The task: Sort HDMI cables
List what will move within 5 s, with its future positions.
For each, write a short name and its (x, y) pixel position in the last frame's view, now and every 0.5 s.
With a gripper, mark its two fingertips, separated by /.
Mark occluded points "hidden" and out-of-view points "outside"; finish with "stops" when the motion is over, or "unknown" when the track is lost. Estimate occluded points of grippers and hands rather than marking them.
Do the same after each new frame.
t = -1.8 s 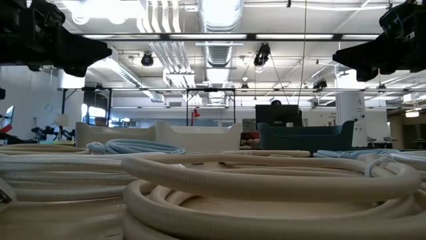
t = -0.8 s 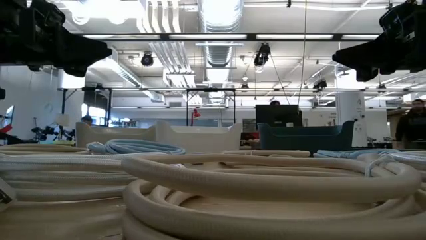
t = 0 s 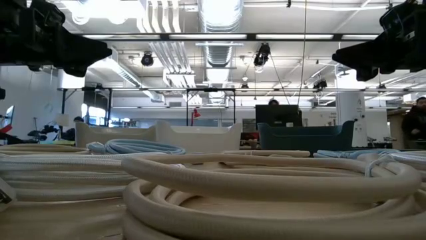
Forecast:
beige coiled HDMI cable: (41, 151) (41, 151) (41, 151) (41, 151) (41, 151) (41, 151) (47, 148) (87, 124) (125, 88) (118, 109) (116, 128)
light blue coiled HDMI cable: (138, 149) (138, 149) (138, 149) (138, 149) (138, 149) (138, 149) (154, 155) (165, 156) stops
robot's left gripper: (110, 59)/(106, 55) (110, 60)/(107, 53) (113, 55)/(111, 49) (122, 76)/(119, 74) (98, 121)/(94, 121) (79, 148)/(75, 152) (74, 159)/(73, 160) (101, 116)/(101, 116) (118, 69)/(118, 70) (109, 95)/(110, 96) (103, 111)/(106, 114)
robot's right gripper: (336, 54)/(333, 57) (338, 35)/(335, 38) (331, 19)/(328, 25) (281, 17)/(282, 23) (245, 57)/(250, 59) (230, 70)/(235, 70) (221, 82)/(226, 80) stops

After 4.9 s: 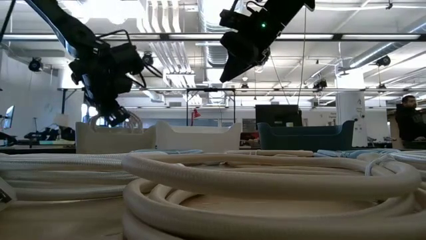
light blue coiled HDMI cable: (165, 156) (165, 156) (165, 156) (165, 156) (165, 156) (168, 155) (168, 126) (228, 80) (277, 94) (297, 117) (300, 129)
robot's left gripper: (104, 110)/(106, 113) (105, 108)/(111, 116) (115, 104)/(122, 110) (117, 96)/(124, 101) (117, 96)/(124, 101) (117, 96)/(124, 101) (117, 96)/(124, 101) (116, 96)/(124, 101) (121, 100)/(129, 104) stops
robot's right gripper: (221, 81)/(226, 80) (217, 81)/(223, 81) (194, 99)/(201, 102) (190, 137)/(203, 140) (191, 155)/(205, 158) (197, 160)/(200, 161) (193, 131)/(193, 131) (249, 68)/(249, 68) (292, 79)/(292, 79) (312, 112)/(312, 112) (312, 121)/(315, 119)

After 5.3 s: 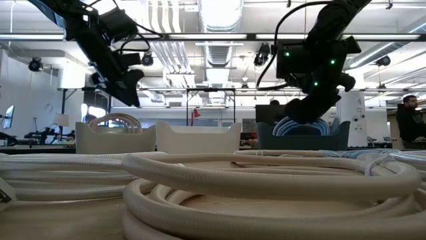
light blue coiled HDMI cable: (302, 131) (301, 135) (301, 139) stops
white coiled HDMI cable: (75, 177) (75, 177) (75, 177) (75, 177) (75, 177) (73, 175) (137, 130) (192, 97) (195, 110) (201, 126) (200, 130)
robot's left gripper: (129, 103)/(137, 104) (167, 73)/(164, 62) (141, 83)/(128, 69) (123, 116)/(111, 104) (119, 158)/(105, 152) (122, 170)/(111, 167) (154, 143)/(153, 143) (186, 56)/(186, 56) (182, 88)/(182, 88) (188, 111)/(188, 111) (187, 111)/(188, 113)
robot's right gripper: (310, 122)/(316, 118) (294, 110)/(301, 106) (284, 100)/(290, 97) (283, 99)/(289, 96) (283, 100)/(288, 98) stops

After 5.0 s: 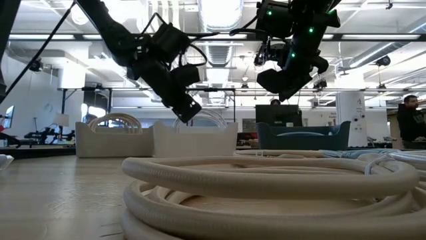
light blue coiled HDMI cable: (3, 161) (3, 161) (3, 161) (3, 161) (3, 161) (13, 156) (60, 128) (108, 101) (148, 72) (167, 54) (171, 53)
robot's left gripper: (187, 111)/(188, 113) (178, 108)/(183, 114) (169, 91)/(170, 94) (120, 96)/(114, 93) (24, 131)/(4, 127) outside outside (116, 85)/(115, 86) (141, 54)/(141, 54) (152, 39)/(153, 39) (156, 38)/(157, 39)
robot's right gripper: (281, 101)/(285, 99) (281, 103)/(285, 101) (272, 104)/(278, 102) (253, 97)/(261, 96) (247, 93)/(254, 93) (245, 92)/(252, 92) (240, 88)/(247, 90) (207, 53)/(212, 62) (202, 41)/(206, 52) (193, 39)/(197, 49) (189, 34)/(193, 42)

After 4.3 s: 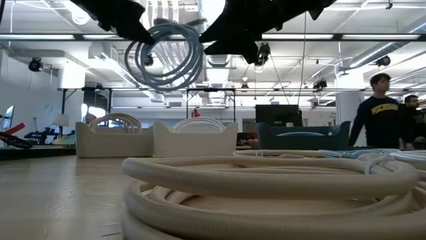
light blue coiled HDMI cable: (165, 55) (170, 53) (174, 52) (181, 57) (230, 61) (283, 81) (289, 109) (293, 113) (302, 125) (306, 130) (306, 130)
robot's left gripper: (150, 40)/(151, 41) (155, 40)/(156, 40) (158, 39)/(159, 39) (158, 39)/(162, 40) stops
robot's right gripper: (199, 41)/(204, 51) (189, 34)/(193, 44) (191, 39)/(192, 41) (195, 45)/(195, 46) (240, 50)/(241, 51) (289, 70)/(289, 70) (294, 97)/(294, 98) (301, 104)/(303, 106) (310, 109)/(315, 109) (309, 108)/(314, 108) (310, 102)/(315, 106)

